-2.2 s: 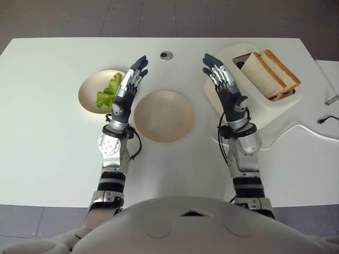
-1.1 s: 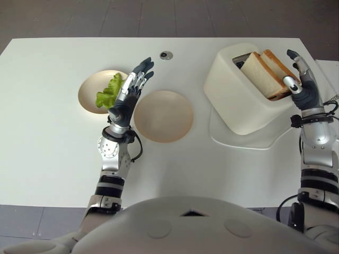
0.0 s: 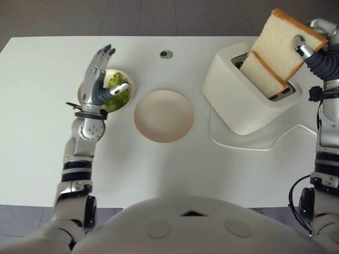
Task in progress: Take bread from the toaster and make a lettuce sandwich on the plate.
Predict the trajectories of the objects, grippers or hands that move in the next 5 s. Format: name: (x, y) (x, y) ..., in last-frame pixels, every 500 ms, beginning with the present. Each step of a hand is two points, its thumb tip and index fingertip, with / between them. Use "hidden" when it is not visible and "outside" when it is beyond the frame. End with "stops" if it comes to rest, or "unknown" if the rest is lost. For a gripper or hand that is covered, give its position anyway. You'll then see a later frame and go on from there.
white bread slice: (286, 46) (218, 89) (164, 123) stops
round beige plate: (164, 116) (163, 120) (162, 123) (164, 126) stops
left robot hand: (128, 85)/(110, 45) (120, 93)/(110, 62) (114, 101)/(110, 76) (118, 101)/(111, 77) (122, 102)/(109, 79) (119, 100)/(109, 74) (115, 97)/(109, 69) (117, 100)/(105, 77) (115, 101)/(110, 76) (122, 101)/(108, 80) (116, 100)/(110, 74)
right robot hand: (298, 39)/(307, 24) (226, 81)/(230, 68) (170, 116)/(168, 101) (179, 113)/(171, 83) (190, 102)/(180, 62) (189, 104)/(178, 63) (188, 105)/(177, 65) stops

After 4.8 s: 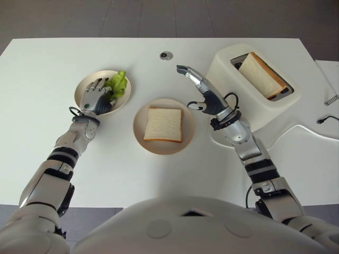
white bread slice: (262, 77) (262, 77) (262, 77) (262, 77) (262, 77) (262, 77) (262, 77) (256, 79) (218, 92) (182, 106) (167, 121)
green lettuce leaf: (113, 87) (126, 92) (161, 111) (167, 122) (165, 122) (164, 122) (164, 122) (164, 122) (163, 122) (163, 121) (163, 115)
left robot hand: (114, 102)/(108, 79) (121, 100)/(117, 72) (152, 119)/(155, 87) (156, 130)/(164, 100) (155, 135)/(163, 101) (156, 133)/(163, 98) (157, 131)/(163, 94) (151, 127)/(159, 88) (102, 109)/(127, 59) (66, 98)/(105, 40) (108, 131)/(152, 81)
right robot hand: (188, 105)/(177, 66) (188, 105)/(177, 65) (190, 104)/(179, 65) (189, 105)/(178, 64) (192, 103)/(179, 60) (214, 99)/(208, 60) (238, 95)/(239, 61) (254, 91)/(261, 62) (221, 91)/(226, 71) (190, 93)/(193, 82) (174, 110)/(177, 101)

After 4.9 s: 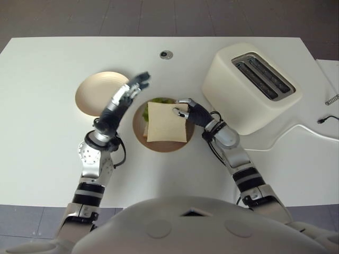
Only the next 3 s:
white bread slice: (163, 122) (164, 118) (164, 116) (164, 113) (164, 112) (165, 99) (167, 83)
white bread slice: (167, 122) (167, 119) (165, 115) (162, 112) (161, 111) (163, 97) (165, 80)
green lettuce leaf: (163, 116) (165, 112) (165, 109) (164, 107) (164, 105) (166, 94) (167, 77)
round beige plate: (163, 125) (164, 122) (165, 119) (165, 116) (165, 114) (167, 100) (168, 83)
left robot hand: (100, 126)/(147, 74) (156, 160)/(185, 126) (143, 155)/(179, 116) (131, 150)/(172, 105) (147, 169)/(153, 160) (162, 139)/(166, 130) (117, 106)/(130, 54)
right robot hand: (174, 110)/(176, 102) (175, 107)/(179, 99) (192, 107)/(179, 92) (208, 106)/(179, 85) (187, 143)/(183, 136) (176, 139)/(169, 130) (228, 95)/(212, 43)

